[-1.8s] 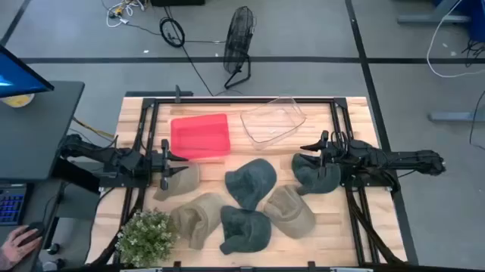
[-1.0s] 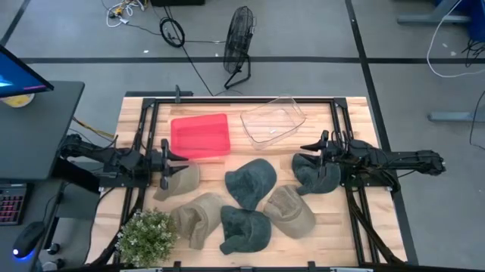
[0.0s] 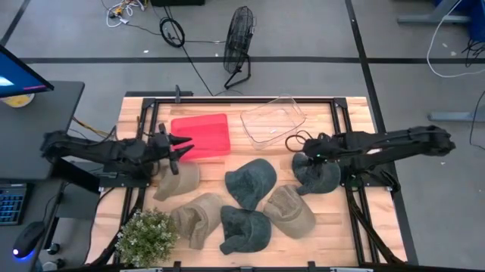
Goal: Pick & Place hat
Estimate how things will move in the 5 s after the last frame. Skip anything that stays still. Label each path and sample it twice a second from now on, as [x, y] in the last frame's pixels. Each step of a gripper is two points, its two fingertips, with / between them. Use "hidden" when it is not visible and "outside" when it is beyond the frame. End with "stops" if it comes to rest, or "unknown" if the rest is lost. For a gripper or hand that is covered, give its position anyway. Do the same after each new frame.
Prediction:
dark green cap: [316, 174] [315, 173] [313, 173] [297, 149] [273, 112] [272, 118] [272, 123] stops
robot's right gripper: [305, 162]/[307, 156] [310, 163]/[313, 157] [311, 161]/[311, 161] [297, 134]/[297, 134] [274, 102]/[274, 102] [271, 111]/[271, 111] [271, 118]/[272, 116] [272, 124]/[274, 115] [255, 166]/[254, 156] [249, 181]/[247, 172] [248, 174]/[248, 167]

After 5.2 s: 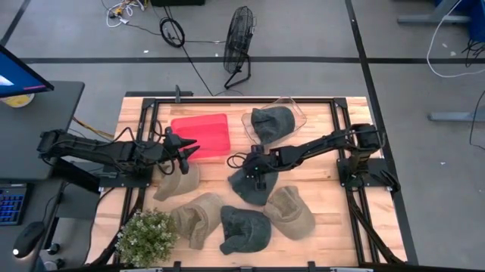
dark green cap: [254, 181] [262, 156] [271, 130] [274, 122] [273, 127] stops
robot's left gripper: [197, 141]/[200, 146] [197, 141]/[200, 146] [197, 141]/[200, 146] [197, 141]/[200, 146] [197, 141]/[200, 146] [197, 141]/[200, 146] [197, 141]/[200, 146] [200, 149]/[202, 154] [200, 149]/[202, 155] [201, 152]/[203, 157] [202, 154]/[204, 159]
robot's right gripper: [248, 172]/[248, 170] [252, 136]/[252, 136] [280, 101]/[280, 101] [277, 113]/[277, 112] [273, 119]/[276, 113] [264, 130]/[267, 121] [253, 155]/[254, 144] [255, 195]/[251, 184] [256, 213]/[254, 203] [240, 219]/[239, 209] [243, 217]/[243, 214]

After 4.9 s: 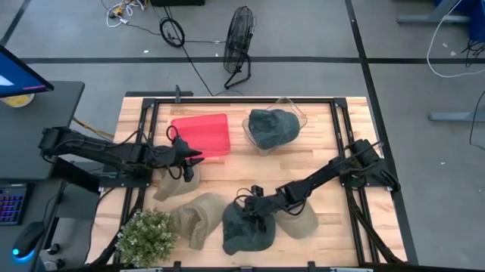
dark green cap: [248, 228] [252, 197] [264, 150] [272, 121] [274, 127] stops
robot's right gripper: [243, 218]/[243, 211] [242, 211]/[242, 211] [264, 136]/[264, 136] [266, 116]/[266, 116] [266, 123]/[266, 120] [269, 130]/[268, 120] [273, 180]/[269, 170] [290, 211]/[288, 201] [285, 215]/[283, 209] [277, 210]/[277, 210] [281, 215]/[279, 204]

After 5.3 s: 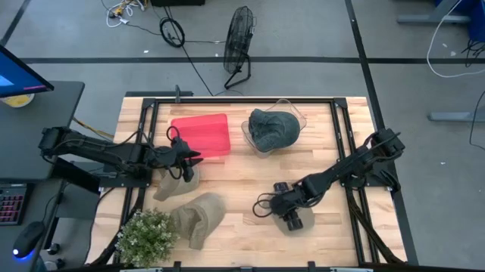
tan cap: [290, 210] [266, 202] [229, 146] [223, 140] [217, 135] [213, 133] stops
robot's left gripper: [201, 154]/[203, 159] [201, 154]/[203, 159] [200, 144]/[203, 148] [201, 142]/[203, 147] [200, 144]/[203, 149] [199, 146]/[202, 151] [195, 145]/[198, 150] [198, 161]/[198, 162] [193, 162]/[195, 170] [168, 168]/[175, 172] [172, 172]/[178, 175]
robot's right gripper: [281, 217]/[278, 208] [261, 214]/[261, 213] [226, 161]/[226, 160] [210, 137]/[210, 136] [206, 144]/[206, 143] [211, 150]/[209, 141] [224, 159]/[222, 148] [238, 169]/[238, 168] [240, 180]/[240, 177] [240, 185]/[238, 175] [241, 186]/[238, 175]

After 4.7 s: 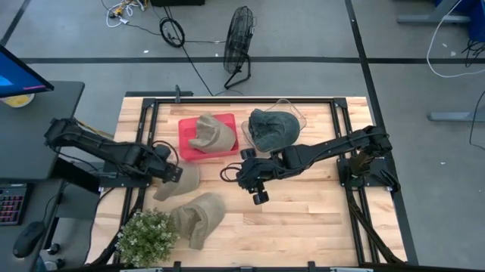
tan cap: [177, 180] [183, 169] [189, 158] [196, 148] [204, 141] [210, 136] stops
robot's left gripper: [166, 170]/[174, 172] [177, 174]/[178, 175] [182, 172]/[182, 172] [190, 145]/[190, 145] [205, 129]/[205, 129] [206, 139]/[209, 141] [205, 137]/[209, 141] [205, 144]/[208, 147] [203, 180]/[205, 184] [210, 203]/[214, 211] [204, 213]/[208, 219]
robot's right gripper: [240, 185]/[238, 175] [242, 186]/[239, 176] [240, 182]/[240, 182] [238, 186]/[235, 178] [238, 187]/[234, 177] [242, 186]/[238, 176] [255, 184]/[253, 178] [256, 199]/[253, 190] [256, 203]/[253, 196] [256, 207]/[253, 197] [256, 211]/[253, 201]

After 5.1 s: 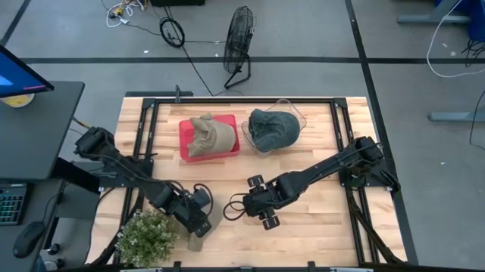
tan cap: [196, 221] [196, 221] [197, 222] [190, 212] [194, 175] [201, 132] [206, 138] stops
robot's left gripper: [203, 214]/[208, 221] [198, 218]/[204, 223] [200, 222]/[204, 226] [202, 219]/[202, 219] [190, 176]/[190, 176] [203, 138]/[203, 138] [206, 141]/[206, 142] [204, 139]/[207, 145] [203, 144]/[206, 151] [188, 139]/[191, 145] [194, 157]/[196, 163]
robot's right gripper: [256, 211]/[252, 201] [250, 213]/[245, 203] [244, 214]/[240, 204] [247, 213]/[242, 203] [250, 197]/[246, 186] [268, 180]/[266, 169] [269, 177]/[267, 166] [274, 179]/[273, 168] [272, 179]/[272, 168] [286, 165]/[286, 159] [295, 156]/[296, 151]

